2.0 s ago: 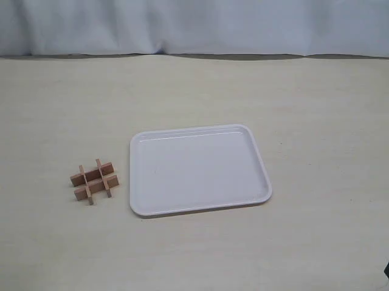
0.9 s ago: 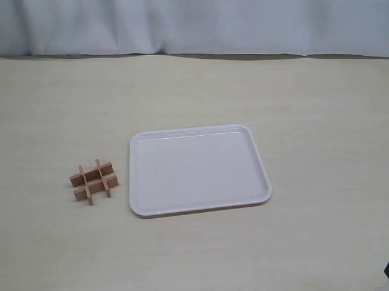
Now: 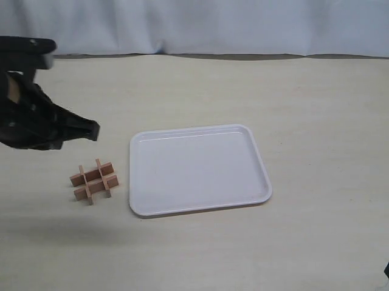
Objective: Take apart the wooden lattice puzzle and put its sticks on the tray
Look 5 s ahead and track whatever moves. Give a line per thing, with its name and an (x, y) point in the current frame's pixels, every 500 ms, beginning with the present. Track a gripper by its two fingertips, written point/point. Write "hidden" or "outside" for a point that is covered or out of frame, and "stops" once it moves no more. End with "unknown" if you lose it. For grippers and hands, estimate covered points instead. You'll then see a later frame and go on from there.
notched wooden stick: (86, 185) (86, 185) (86, 185) hidden hidden hidden hidden (91, 174) (100, 146) (188, 120) (238, 139)
notched wooden stick: (92, 175) hidden (92, 175) (92, 175) (92, 175) (92, 175) (95, 173) (100, 171) stops
robot's left gripper: (60, 143)/(60, 143) (89, 190)/(89, 190) (70, 201)/(86, 202) (77, 202)/(103, 199) (83, 207)/(108, 205) (78, 202)/(103, 200) (88, 195)/(91, 195) (88, 194)/(91, 194) (89, 171)/(92, 171) (197, 146)/(200, 146) (237, 161)/(240, 161)

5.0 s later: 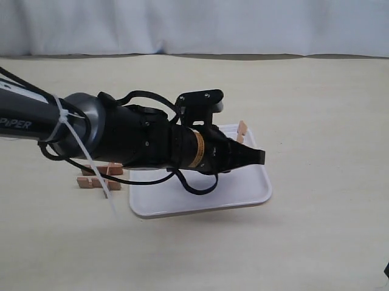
notched wooden stick: (238, 139) (236, 169) stops
robot's left gripper: (237, 161)/(240, 161) (215, 163)/(242, 165) (133, 116)/(169, 129) (75, 170)/(111, 190) (73, 204)/(110, 210) (91, 193)/(117, 196) (90, 187)/(116, 188) (91, 194)/(117, 196) (99, 193)/(108, 194) (100, 191)/(116, 192) (100, 195)/(112, 196)

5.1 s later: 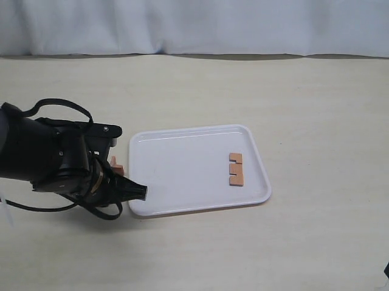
notched wooden stick: (111, 177) (101, 156) (169, 118) (220, 155) (223, 176) stops
robot's left gripper: (104, 197)/(107, 197) (95, 178)/(98, 179) (165, 145)/(168, 146) (213, 176)/(220, 178) (168, 150)/(197, 169) (109, 160)/(128, 189) (103, 165)/(119, 185) (105, 174)/(120, 193) (110, 175)/(125, 194) (112, 171)/(127, 190) (114, 169)/(129, 188)

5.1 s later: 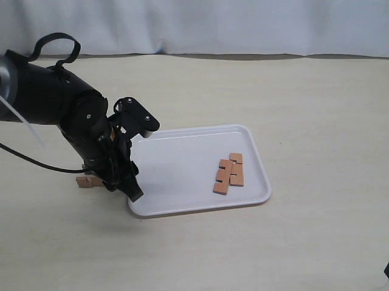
notched wooden stick: (98, 182) (97, 192) (97, 194) (97, 194) (97, 194) (97, 194) (97, 194) (97, 195) (109, 177) (138, 168) (172, 171)
robot's left gripper: (114, 169)/(129, 188) (108, 177)/(120, 198) (97, 183)/(108, 202) (97, 184)/(108, 202) (97, 178)/(105, 206) (101, 180)/(103, 210) (93, 184)/(97, 212) (87, 188)/(95, 214) (86, 193)/(89, 206) (160, 145)/(170, 156) (190, 164)/(206, 173)

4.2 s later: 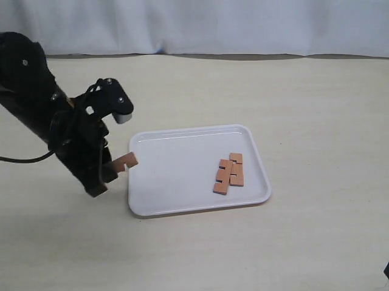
notched wooden stick: (117, 165) (151, 169) (185, 173) (199, 174) stops
notched wooden stick: (103, 168) (103, 168) (103, 168) (103, 168) (103, 168) (107, 172) (108, 173) (108, 173) (108, 173) (109, 174) (144, 146)
robot's left gripper: (105, 169)/(110, 183) (184, 158)/(196, 166) (187, 156)/(211, 172) (119, 132)/(139, 157) (91, 148)/(103, 166) (102, 161)/(113, 179) (99, 166)/(114, 188) (102, 169)/(113, 184) (101, 165)/(117, 186) (103, 172)/(115, 187) (113, 124)/(124, 134)

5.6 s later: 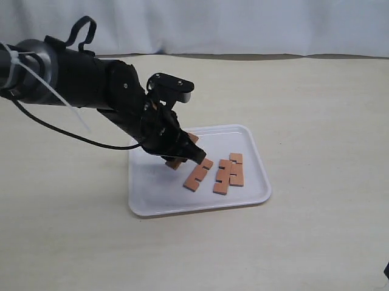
notched wooden stick: (182, 152) (185, 167) stops
robot's left gripper: (176, 152)/(189, 159) (182, 123)/(207, 136) (53, 125)/(53, 125) outside outside outside outside outside outside stops

